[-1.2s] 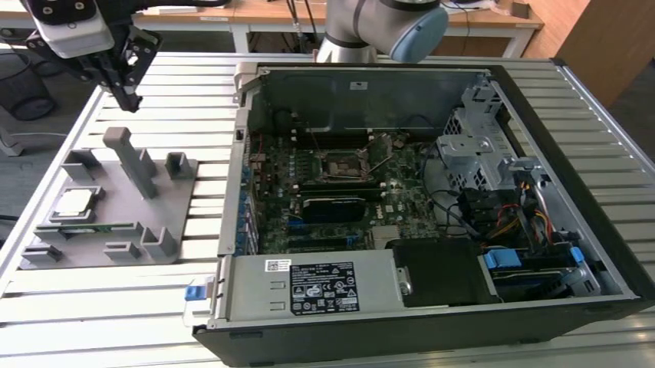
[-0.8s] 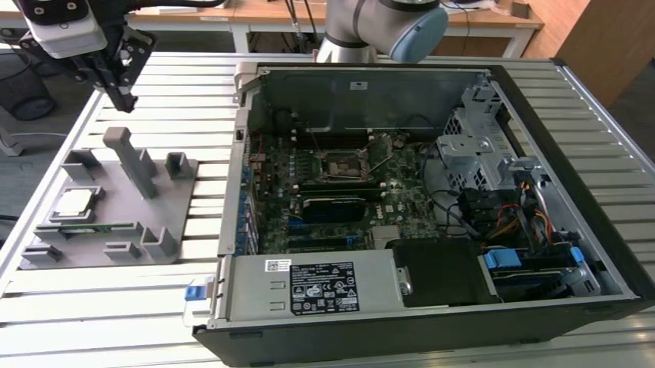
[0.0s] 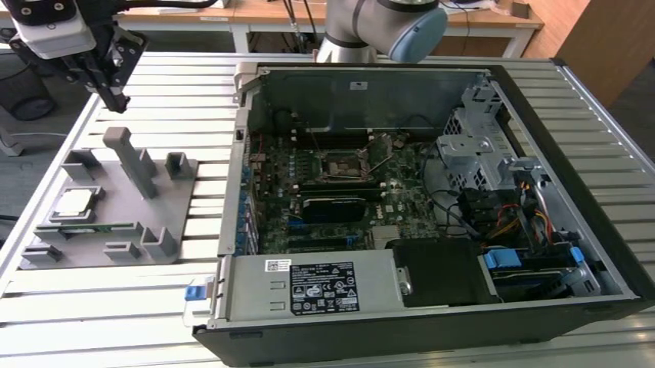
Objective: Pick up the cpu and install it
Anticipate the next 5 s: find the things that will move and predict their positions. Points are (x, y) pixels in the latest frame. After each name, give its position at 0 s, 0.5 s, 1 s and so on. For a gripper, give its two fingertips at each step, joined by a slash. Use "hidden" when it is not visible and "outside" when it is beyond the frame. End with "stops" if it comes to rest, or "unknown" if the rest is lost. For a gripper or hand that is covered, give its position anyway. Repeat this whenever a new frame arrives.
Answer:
gripper: (130, 120)/(130, 120) (126, 120)/(125, 120) (121, 121)/(120, 121) (116, 121)/(116, 121) (112, 121)/(112, 121) (108, 121)/(108, 121) (104, 122)/(104, 122) (100, 122)/(99, 122) (96, 122)/(96, 122) (93, 122)/(92, 122) (86, 123)/(85, 123)

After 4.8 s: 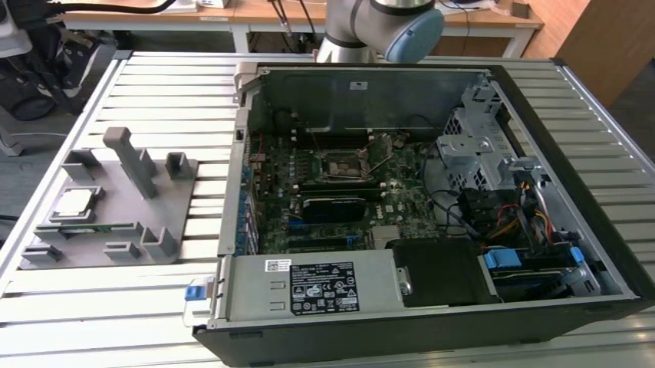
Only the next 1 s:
gripper: (90, 123)/(89, 123) (78, 124)/(77, 124) (61, 127)/(61, 127)

